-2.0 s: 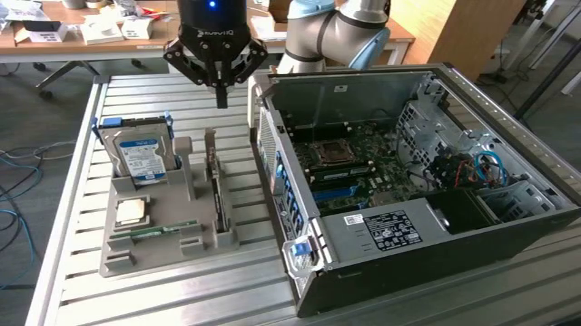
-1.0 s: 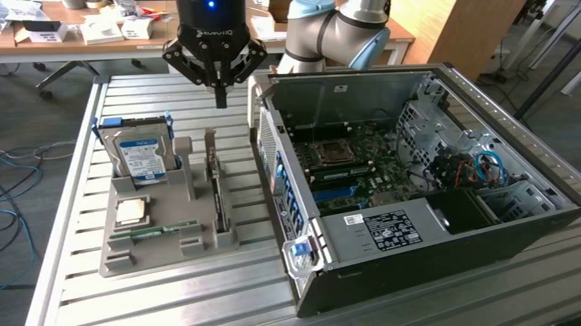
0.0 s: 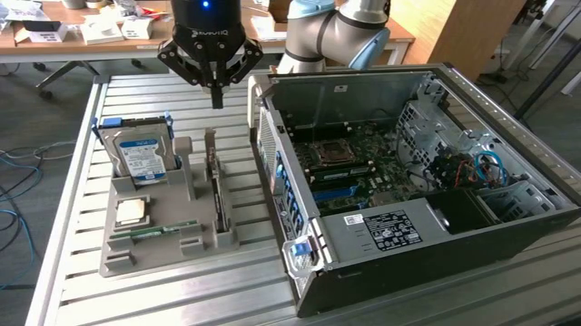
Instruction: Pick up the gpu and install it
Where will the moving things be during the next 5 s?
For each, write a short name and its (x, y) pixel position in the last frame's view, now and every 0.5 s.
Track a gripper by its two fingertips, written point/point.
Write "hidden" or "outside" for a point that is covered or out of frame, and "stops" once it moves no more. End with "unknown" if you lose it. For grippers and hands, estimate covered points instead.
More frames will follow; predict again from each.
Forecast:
gripper: (217, 105)/(217, 105) (214, 106)/(214, 106) (208, 106)/(208, 106) (206, 106)/(205, 107) (205, 107)/(205, 107) (206, 108)/(205, 108) (206, 110)/(206, 110) (206, 112)/(206, 112) (207, 114)/(206, 114) stops

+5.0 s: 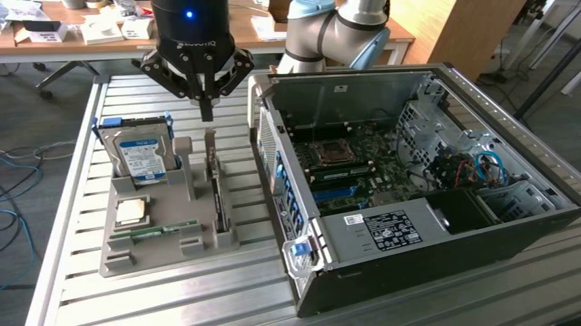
gripper: (207, 118)/(207, 118) (207, 118)/(207, 118) (207, 119)/(207, 119) (208, 123)/(207, 123) (208, 123)/(207, 123) (208, 125)/(208, 126) (210, 135)/(209, 135) stops

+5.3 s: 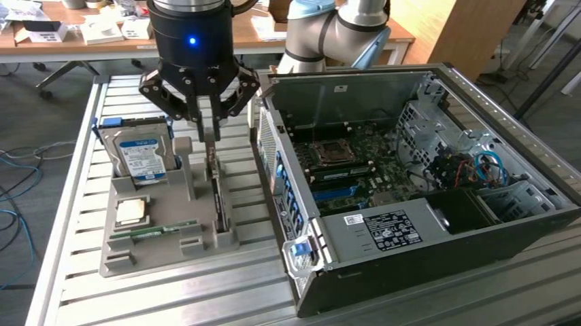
gripper: (212, 138)/(207, 138) (220, 137)/(199, 138) (226, 136)/(193, 138) (226, 136)/(193, 138) (226, 136)/(193, 138) (226, 138)/(193, 140) (226, 138)/(193, 140) (226, 139)/(193, 141) stops

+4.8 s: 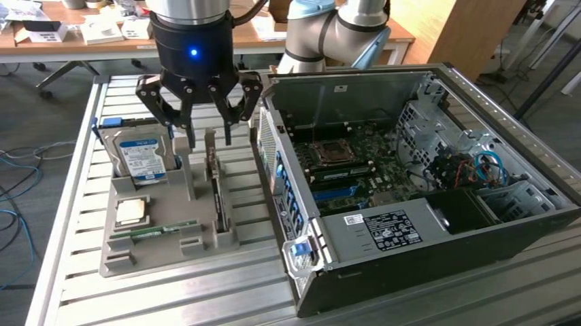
gripper: (226, 142)/(194, 144) (226, 145)/(194, 147) (227, 147)/(195, 150) (227, 150)/(195, 152) (227, 152)/(196, 155) (227, 154)/(196, 156) (227, 154)/(196, 157) (227, 157)/(197, 160) (227, 160)/(197, 163) stops

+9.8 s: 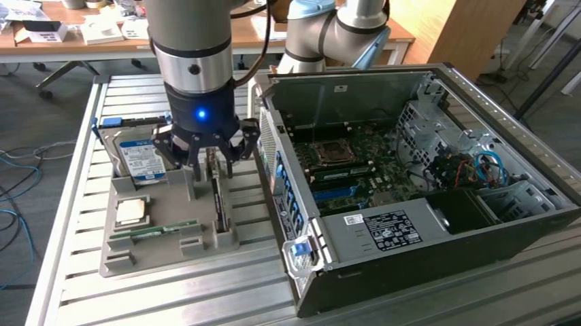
gripper: (228, 175)/(199, 178) (228, 176)/(200, 178) (228, 176)/(200, 178) (228, 177)/(200, 180) (229, 179)/(200, 182) (229, 182)/(201, 185) (229, 185)/(201, 187) stops

